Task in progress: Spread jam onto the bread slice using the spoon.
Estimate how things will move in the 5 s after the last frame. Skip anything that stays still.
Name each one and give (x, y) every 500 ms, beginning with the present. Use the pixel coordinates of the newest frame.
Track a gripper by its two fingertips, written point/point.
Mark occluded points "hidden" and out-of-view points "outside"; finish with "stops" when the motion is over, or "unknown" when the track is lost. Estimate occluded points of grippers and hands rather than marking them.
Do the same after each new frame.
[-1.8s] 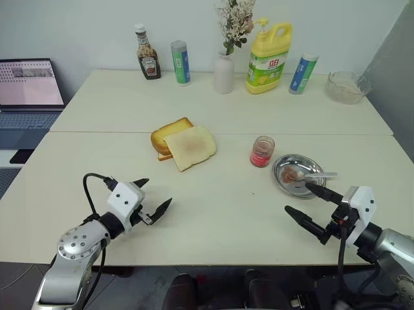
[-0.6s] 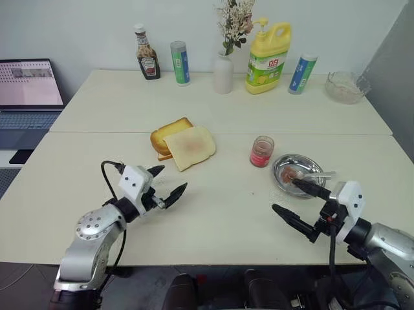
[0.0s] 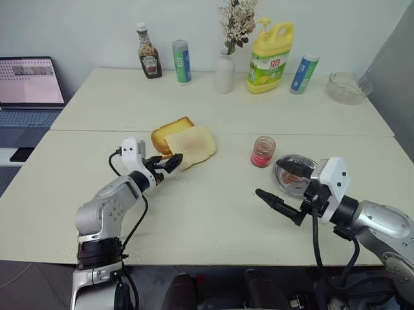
white bread slice: (190, 147) (190, 147) (193, 154) (217, 197) (214, 209) (212, 216) stops
left gripper: (166, 157)/(182, 154) (179, 158)/(188, 154) (180, 165)/(186, 163) (200, 203)/(206, 201) (193, 216)/(202, 219) (187, 217)/(201, 233) (208, 197)/(217, 222) (229, 176)/(233, 210) (243, 167)/(244, 205) (247, 167)/(248, 205) (249, 166)/(251, 204)
right gripper: (276, 162)/(256, 191) (274, 163)/(254, 191) (278, 167)/(258, 198) (281, 194)/(270, 231) (276, 198)/(266, 236) (276, 198)/(269, 236) (299, 193)/(295, 220) (321, 187)/(321, 203) (334, 177)/(336, 186) (327, 167)/(329, 176) (324, 161)/(326, 169)

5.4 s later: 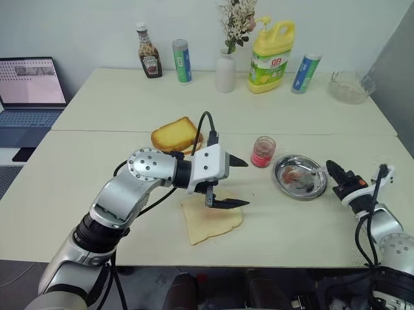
metal spoon: (310, 172) (315, 154) (311, 133) (282, 130) (273, 138) (267, 140) (266, 143) (268, 143) stops
left gripper: (248, 165)/(250, 203) (236, 154)/(243, 187) (225, 142)/(238, 171) (226, 140)/(240, 169) (228, 142)/(241, 170) (229, 143)/(242, 171) (229, 145)/(242, 173) (227, 147)/(240, 175) (223, 148)/(236, 175) stops
right gripper: (328, 161)/(329, 169) (336, 141)/(336, 148) (331, 116)/(331, 124) (289, 112)/(291, 119) (272, 124)/(275, 129) (262, 130)/(265, 133) (262, 134)/(265, 137) (266, 133)/(269, 136) (270, 131)/(273, 135) (271, 132)/(274, 137) (276, 132)/(278, 137)

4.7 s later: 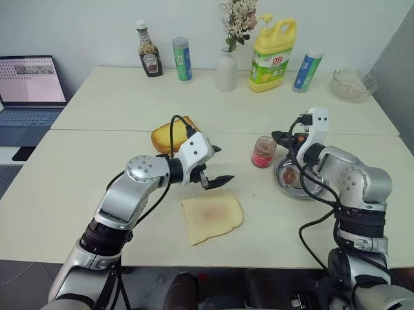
metal spoon: (269, 145) (272, 143) (272, 140) (273, 139) (273, 138) (275, 137) (276, 136) (276, 135) (279, 132) (279, 131) (245, 154)
left gripper: (222, 149)/(235, 176) (223, 150)/(235, 177) (223, 150)/(235, 177) (223, 150)/(235, 178) (223, 150)/(235, 178) (224, 150)/(236, 178) (225, 150)/(237, 178) (225, 151)/(237, 178) (225, 151)/(237, 178) (221, 145)/(234, 173) (185, 165)/(196, 193)
right gripper: (272, 133)/(275, 138) (278, 132)/(280, 137) (281, 126)/(283, 132) (284, 124)/(286, 130) (286, 123)/(288, 130) (289, 122)/(290, 129) (292, 120)/(294, 127) (291, 119)/(293, 125) (296, 117)/(298, 123) (298, 117)/(300, 123) (259, 133)/(261, 140)

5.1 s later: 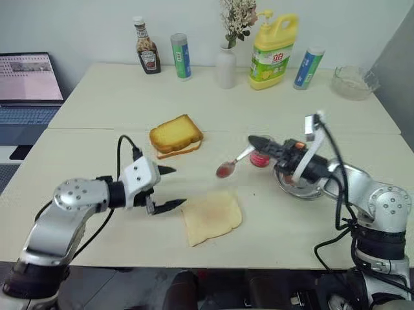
metal spoon: (236, 160) (222, 189) (220, 192) (222, 199) (224, 205) (224, 198) (223, 205) (227, 190) (217, 205) (225, 189) (230, 208)
left gripper: (177, 170)/(187, 199) (177, 196)/(186, 229) (178, 194)/(187, 226) (179, 192)/(189, 223) (182, 189)/(190, 222) (182, 189)/(191, 221) (181, 191)/(189, 223) (177, 191)/(185, 222) stops
right gripper: (249, 138)/(252, 145) (226, 168)/(229, 174) (220, 173)/(223, 178) (227, 179)/(230, 184) (235, 185)/(237, 191) (236, 180)/(239, 186) (234, 185)/(237, 191) (239, 173)/(242, 178) (228, 186)/(232, 192) (237, 169)/(240, 175) (241, 189)/(245, 194)

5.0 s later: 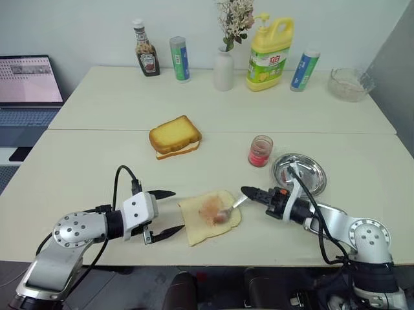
metal spoon: (230, 208) (226, 207) (221, 209) (228, 192) (309, 161) (319, 167) (329, 172) (340, 177) (336, 177) (312, 177) (312, 177)
left gripper: (176, 193)/(185, 225) (177, 194)/(186, 226) (176, 198)/(186, 230) (185, 189)/(194, 222) (254, 166)/(259, 202) (263, 159)/(270, 195) (269, 154)/(277, 190) (269, 154)/(278, 190) (267, 154)/(275, 189) (265, 154)/(273, 189) (179, 155)/(194, 181)
right gripper: (241, 189)/(245, 194) (236, 186)/(240, 192) (230, 189)/(234, 195) (239, 172)/(243, 178) (322, 148)/(323, 155) (335, 154)/(337, 161) (343, 159)/(346, 166) (343, 161)/(349, 173) (346, 156)/(353, 169) (350, 153)/(354, 164) (342, 153)/(319, 166)

